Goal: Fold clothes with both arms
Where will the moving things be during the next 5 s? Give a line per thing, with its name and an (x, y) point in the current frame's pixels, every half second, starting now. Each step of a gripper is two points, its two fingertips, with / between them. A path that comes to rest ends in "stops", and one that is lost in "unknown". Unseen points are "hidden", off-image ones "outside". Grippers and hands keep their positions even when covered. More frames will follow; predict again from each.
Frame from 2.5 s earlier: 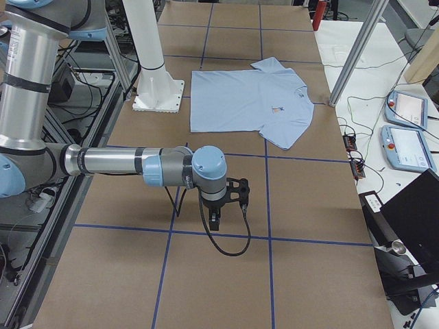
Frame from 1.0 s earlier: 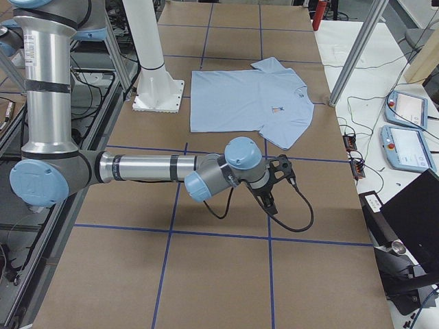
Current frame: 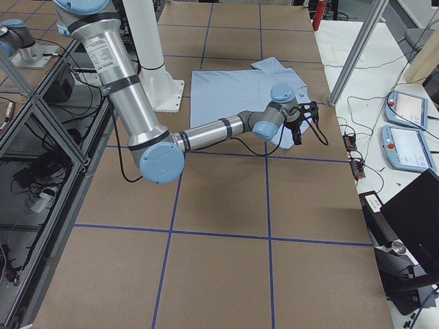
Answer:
robot's left gripper: outside outside outside outside outside outside outside outside outside outside (274, 17)/(271, 22)
robot's right gripper: (297, 128)/(300, 144) (290, 134)/(291, 147) (287, 139)/(288, 150) (287, 143)/(288, 152) (287, 147)/(287, 149) (290, 137)/(290, 137) (284, 110)/(284, 111) (277, 104)/(277, 104) (276, 99)/(276, 103) (287, 91)/(288, 103) (302, 101)/(306, 114)

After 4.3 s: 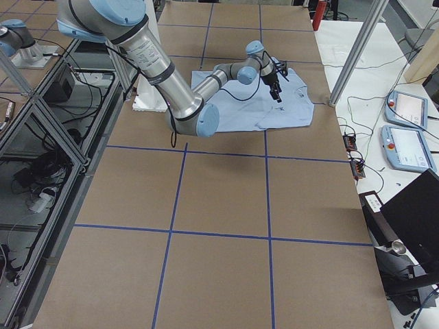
robot's left gripper: outside (272, 5)/(267, 9) (275, 34)/(274, 37) (276, 53)/(276, 57) (275, 57)/(275, 61) (274, 59)/(274, 62) (274, 60)/(274, 61) (275, 60)/(275, 60) (274, 72)/(274, 72) (274, 79)/(274, 79) (271, 72)/(272, 77)
robot's right gripper: (280, 93)/(280, 102) (296, 94)/(298, 106) (305, 107)/(310, 121) (305, 110)/(311, 124) (304, 110)/(311, 125) (304, 111)/(310, 125) (304, 111)/(310, 125) (304, 111)/(310, 125) (304, 111)/(310, 125) (303, 111)/(309, 125) (292, 108)/(296, 123)

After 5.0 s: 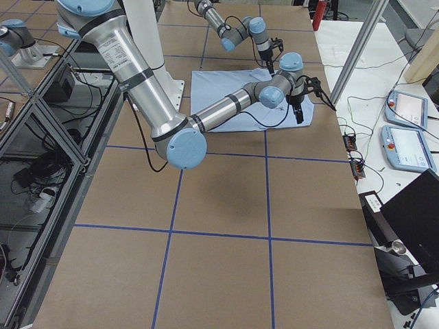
robot's left gripper: (272, 73)/(273, 78) (255, 63)/(255, 69) (229, 61)/(228, 66) (201, 68)/(201, 72) (194, 72)/(195, 76) (194, 73)/(195, 76) (194, 74)/(194, 76) (194, 75)/(194, 75) (195, 74)/(195, 75) stops
robot's right gripper: (294, 108)/(299, 123) (260, 108)/(260, 123) (219, 111)/(214, 125) (207, 109)/(201, 123) (207, 108)/(201, 123) (207, 108)/(201, 123) (207, 109)/(201, 124) (206, 112)/(200, 125) (200, 123)/(195, 132) (196, 127)/(192, 136) (197, 127)/(193, 136)

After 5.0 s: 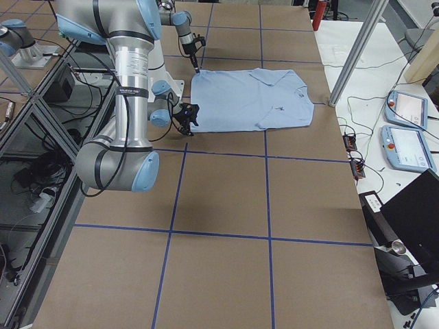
light blue t-shirt: (250, 100) (250, 100) (250, 100) (250, 100) (248, 99) (243, 97) (241, 96) (248, 97) (255, 98) (258, 101) (260, 103)
robot's left gripper: (198, 74)/(198, 74) (198, 74)/(198, 74) (198, 74)/(198, 74) (198, 74)/(198, 74) (198, 72)/(198, 72) (191, 57)/(191, 58) (194, 38)/(194, 38) (229, 41)/(229, 41) (255, 43)/(255, 43) (271, 58)/(271, 58) (275, 67)/(275, 68)
robot's right gripper: (197, 127)/(193, 136) (197, 128)/(193, 135) (196, 128)/(194, 133) (195, 129)/(193, 132) (194, 128)/(194, 129) (186, 105)/(186, 105) (197, 91)/(197, 91) (235, 90)/(235, 90) (264, 98)/(264, 98) (283, 113)/(283, 113) (287, 121)/(287, 122)

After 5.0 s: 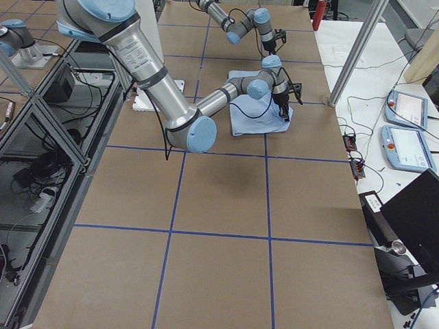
light blue t-shirt: (260, 103) (260, 103) (260, 103) (260, 103) (260, 103) (260, 103) (260, 102) (259, 101) (261, 98) (271, 91) (277, 86)
robot's left gripper: (275, 67)/(275, 67) (272, 71)/(272, 72) (271, 70)/(271, 72) (258, 63)/(256, 69) (238, 66)/(236, 72) (233, 72)/(232, 75) (231, 74)/(230, 77) (231, 74)/(231, 74) (255, 62)/(255, 62) (288, 59)/(288, 59) (296, 59)/(296, 60)
robot's right gripper: (287, 121)/(287, 121) (282, 124)/(282, 124) (283, 122)/(282, 125) (285, 114)/(285, 124) (285, 111)/(286, 123) (285, 111)/(286, 123) (285, 112)/(286, 123) (285, 112)/(285, 124) (285, 112)/(285, 124) (285, 110)/(285, 122) (283, 105)/(281, 116)

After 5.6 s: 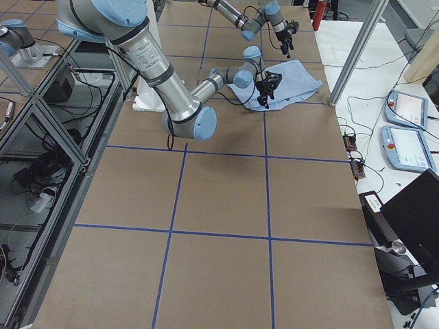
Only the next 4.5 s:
light blue t-shirt: (276, 86) (276, 86) (276, 86) (276, 86) (276, 86) (273, 87) (263, 92) (252, 98) stops
robot's right gripper: (273, 100)/(268, 108) (268, 105)/(264, 111) (265, 107)/(262, 113) (265, 108)/(262, 112) (264, 109)/(263, 109) (257, 106)/(257, 106) (229, 107)/(229, 107) (219, 107)/(218, 112) (210, 100)/(210, 110) (208, 100)/(210, 107)

